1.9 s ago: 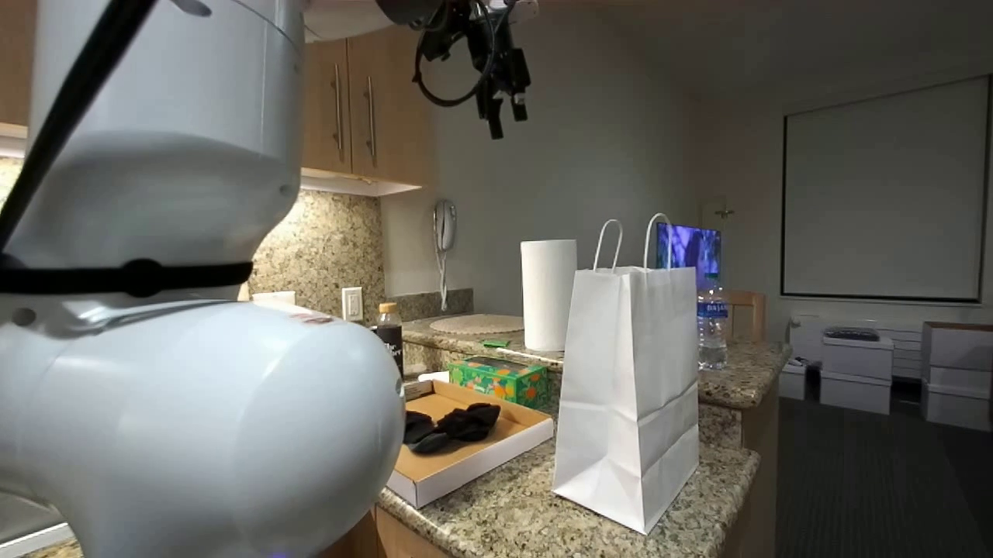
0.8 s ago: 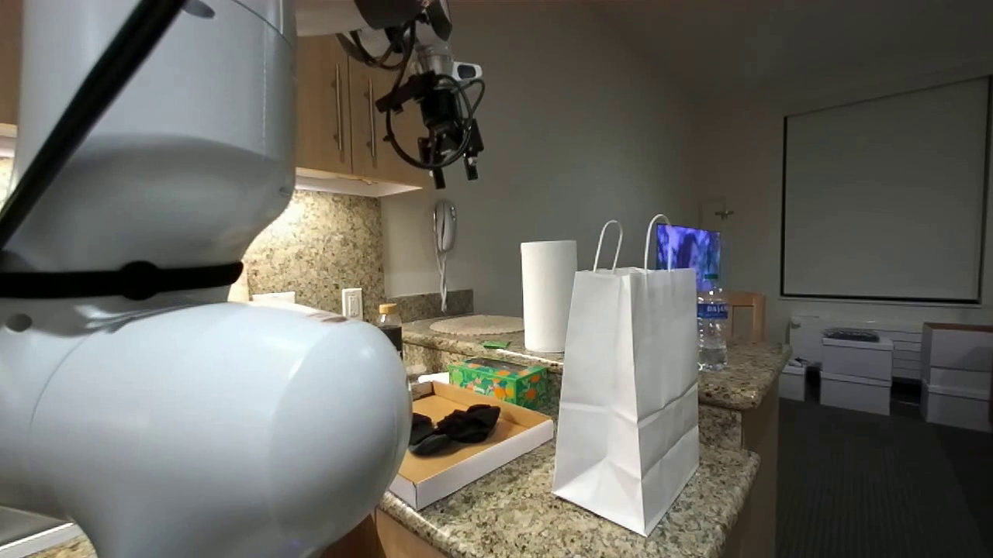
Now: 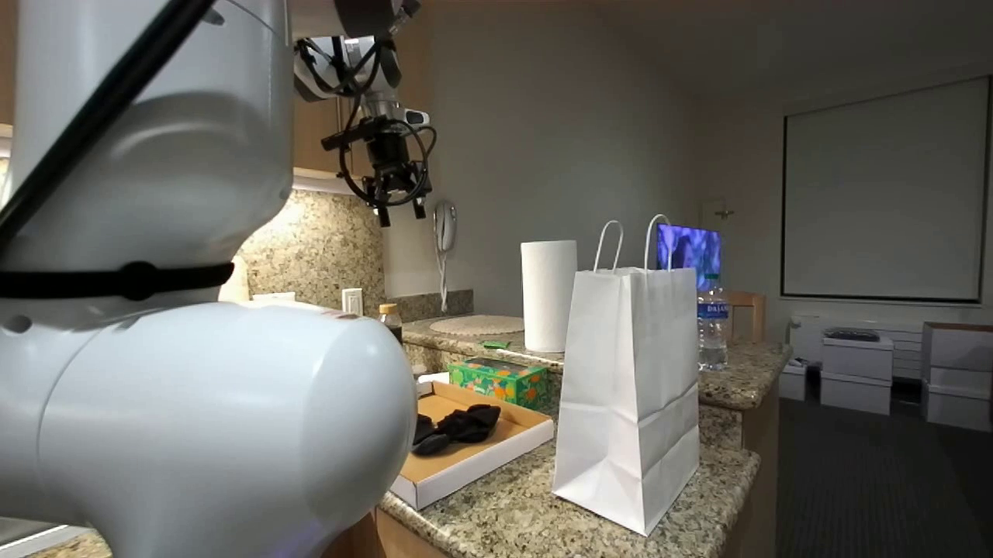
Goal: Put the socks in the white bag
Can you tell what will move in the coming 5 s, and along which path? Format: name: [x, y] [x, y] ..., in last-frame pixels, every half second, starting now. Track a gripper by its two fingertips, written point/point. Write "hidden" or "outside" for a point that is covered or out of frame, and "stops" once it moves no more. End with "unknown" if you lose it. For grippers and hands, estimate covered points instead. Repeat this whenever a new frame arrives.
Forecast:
black sock: [466, 423] [466, 423] [466, 423] [466, 423] [466, 423] [465, 423] [463, 425] [457, 425] [452, 423] [453, 401] [458, 351]
black sock: [417, 431] [417, 431] [417, 431] [417, 431] [417, 431] [417, 431] [414, 433] [404, 435] stops
gripper: [421, 218]/[389, 226] [431, 253]/[401, 258] [451, 332]/[423, 332] [455, 341]/[428, 341] [444, 389]/[418, 384] [465, 412]/[443, 400] [462, 438]/[443, 426] [446, 440]/[438, 435] [436, 434]/[435, 434] [434, 398]/[433, 398] [442, 339]/[440, 339]

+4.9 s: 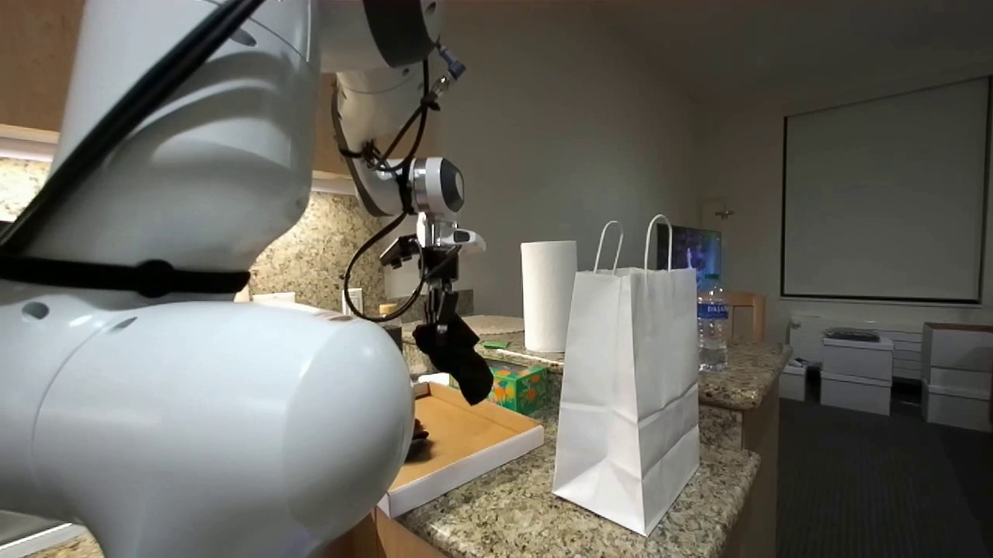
black sock: [455, 357] [478, 316] [501, 275] [526, 235] [571, 196] [612, 167] [630, 177] [623, 201] [614, 234] [622, 243] [631, 215]
gripper: [440, 348]/[438, 349] [474, 264]/[471, 265] [518, 225]/[514, 226] [517, 223]/[514, 224] [555, 173]/[552, 174] [597, 154]/[595, 154] [616, 159]/[614, 158] [604, 185]/[603, 184] [593, 223]/[592, 222] [610, 236]/[610, 235] [619, 200]/[619, 198]

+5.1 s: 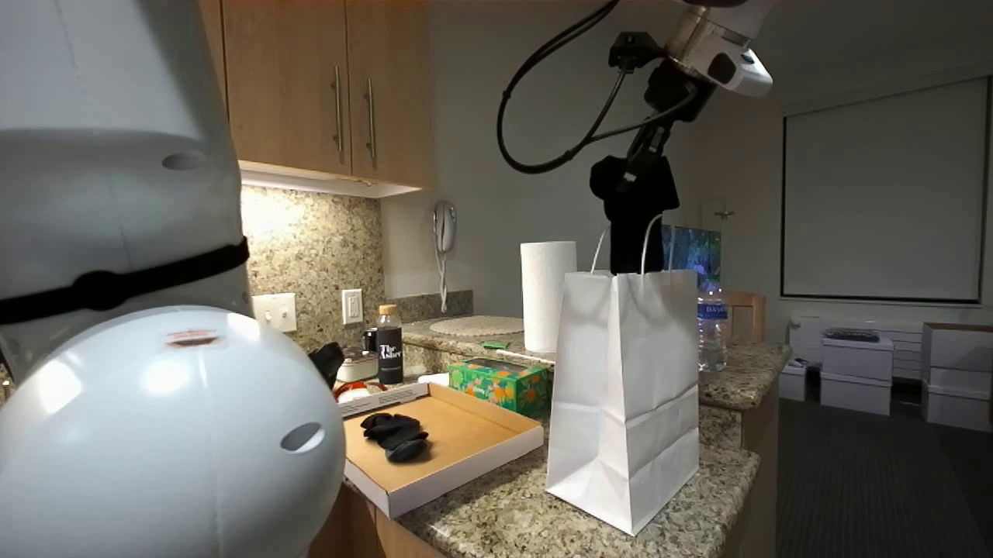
gripper: [619, 193]/[620, 191] [626, 192]/[627, 190] [613, 216]/[614, 214] [607, 230]/[609, 226] [610, 229]/[618, 217] [603, 190]/[606, 175] [530, 182]/[521, 174] [481, 263]/[463, 259] [481, 271]/[460, 268] [421, 324]/[396, 321] [404, 373]/[373, 374]

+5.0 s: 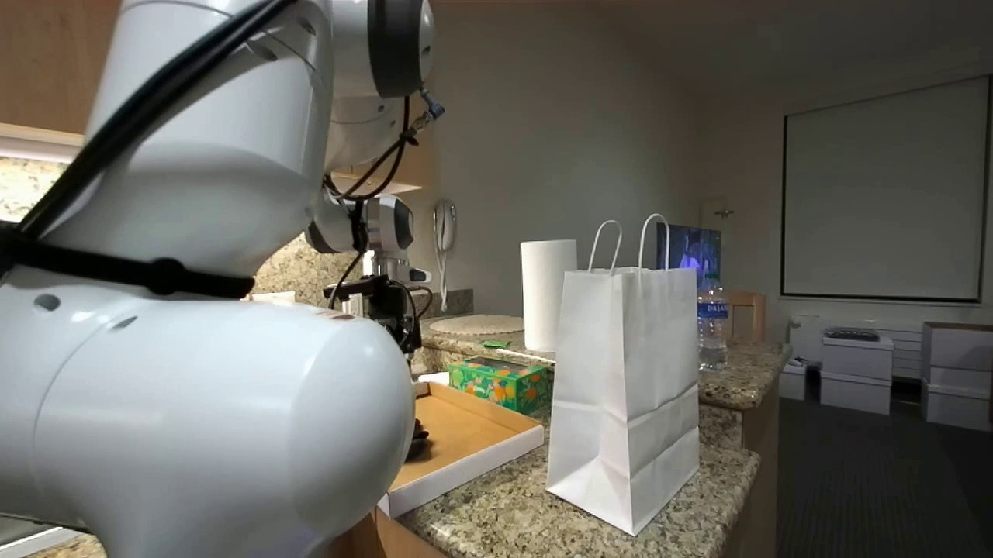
black sock: [397, 436] [397, 436] [397, 436] [398, 436] [408, 438] [415, 438] [416, 437] [417, 438] [418, 440] [420, 441] [414, 427]
gripper: [404, 373]/[373, 374] [418, 396]/[382, 395] [421, 401]/[384, 401] [426, 421]/[389, 421] [427, 419]/[401, 420] [428, 416]/[421, 416] [436, 400]/[427, 400] [432, 397]/[406, 397] [437, 417]/[403, 416] [431, 428]/[403, 426] [420, 429]/[407, 427]

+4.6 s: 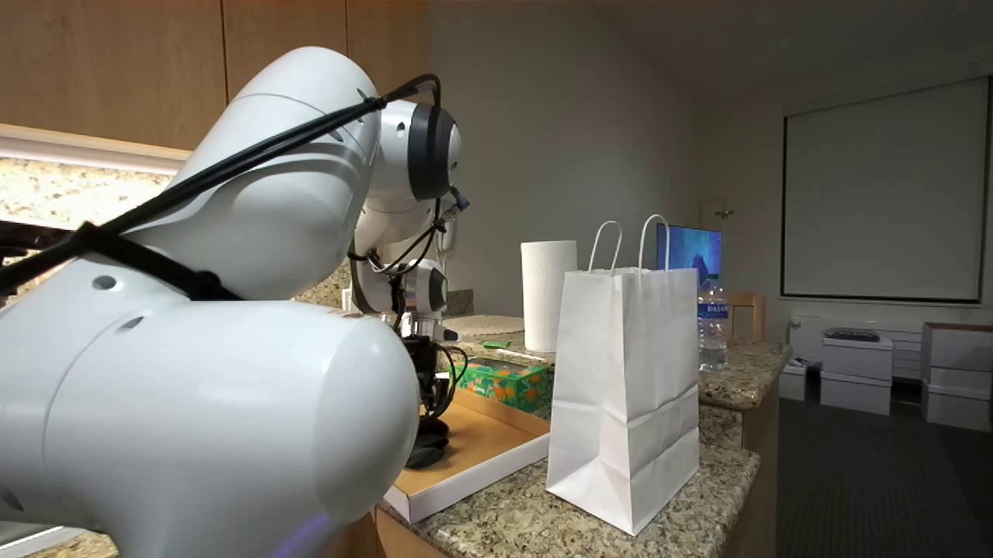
black sock: [420, 442] [413, 423] [405, 405] [398, 384] [414, 330] [429, 277] [453, 226] [484, 199] [495, 197] [543, 179] [590, 161]
gripper: [429, 429]/[403, 427] [417, 428]/[408, 427] [405, 417]/[401, 417] [394, 371]/[391, 370] [388, 313]/[385, 312] [416, 251]/[413, 252] [457, 195]/[454, 197] [485, 172]/[482, 174] [489, 170]/[486, 172] [544, 133]/[543, 134] [608, 130]/[607, 131]

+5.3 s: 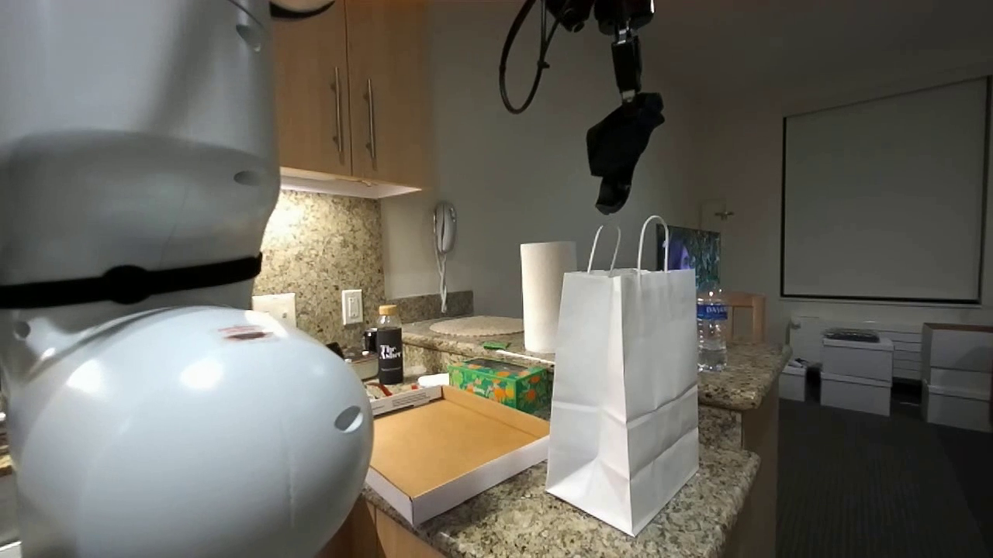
black sock: [622, 149] [632, 157] [652, 158] [650, 170] [630, 193] [611, 217] [641, 205] [648, 207] [650, 211] [655, 210] [643, 228]
gripper: [633, 119]/[633, 120] [641, 128]/[644, 128] [669, 134]/[674, 133] [670, 136]/[676, 135] [621, 166]/[625, 165] [620, 194]/[625, 194] [654, 179]/[660, 179] [642, 183]/[648, 183] [647, 196]/[653, 197] [664, 186]/[670, 185] [644, 206]/[649, 205]

